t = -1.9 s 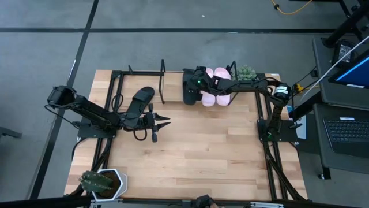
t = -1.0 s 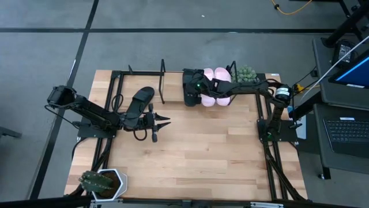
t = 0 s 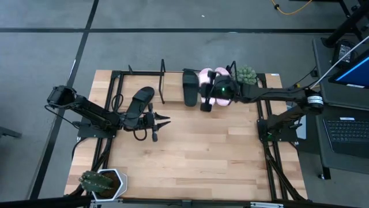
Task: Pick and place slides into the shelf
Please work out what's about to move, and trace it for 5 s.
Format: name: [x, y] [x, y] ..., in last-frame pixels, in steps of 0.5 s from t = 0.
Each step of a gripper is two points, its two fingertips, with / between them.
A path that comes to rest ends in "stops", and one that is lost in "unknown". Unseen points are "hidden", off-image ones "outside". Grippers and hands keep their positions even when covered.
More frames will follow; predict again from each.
robot's left gripper: [170, 118]/[171, 121] [168, 113]/[168, 115] [156, 104]/[156, 104] [143, 106]/[143, 106] [142, 106]/[142, 107] [143, 101]/[144, 104] [146, 101]/[148, 105] [143, 100]/[144, 104] [141, 99]/[142, 103] [139, 96]/[140, 100] [141, 94]/[142, 98]
robot's right gripper: [193, 89]/[193, 89] [199, 103]/[199, 102] [202, 107]/[202, 107] stops

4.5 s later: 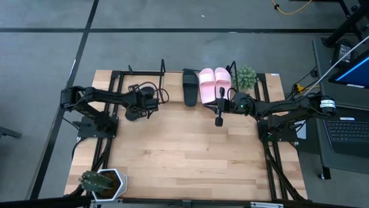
black slide sandal: [140, 103] [142, 102] [143, 103] [142, 101] [139, 97] [143, 91] [150, 84] [159, 77] [174, 79] stops
robot's left gripper: [139, 96]/[140, 100] [141, 94]/[142, 98] [142, 96]/[142, 97] [143, 100]/[143, 100] [141, 95]/[141, 95] [137, 88]/[137, 88] [141, 79]/[141, 79] [156, 72]/[156, 72] [170, 74]/[170, 74] stops

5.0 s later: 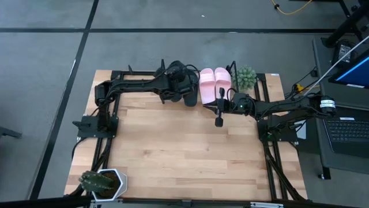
robot's left gripper: [171, 76]/[171, 76] [171, 77]/[171, 77] [170, 78]/[170, 78] [170, 79]/[170, 79] [171, 80]/[171, 80] [171, 82]/[171, 82] [171, 82]/[171, 82] [171, 82]/[173, 85] [172, 81]/[174, 84] [170, 80]/[172, 83] [170, 96]/[170, 97]

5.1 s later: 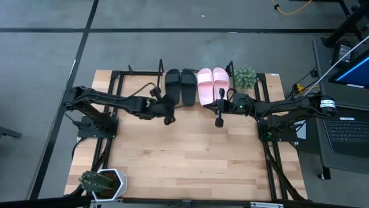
robot's left gripper: [171, 101]/[171, 101] [167, 107]/[167, 107] [152, 103]/[152, 103] [146, 106]/[146, 106] [145, 106]/[145, 106] [147, 109]/[147, 109] stops
robot's right gripper: [203, 106]/[203, 106] [203, 107]/[203, 107] [201, 105]/[201, 105] [213, 100]/[213, 100] [229, 114]/[229, 114] [231, 119]/[231, 119] [230, 121]/[230, 120] stops

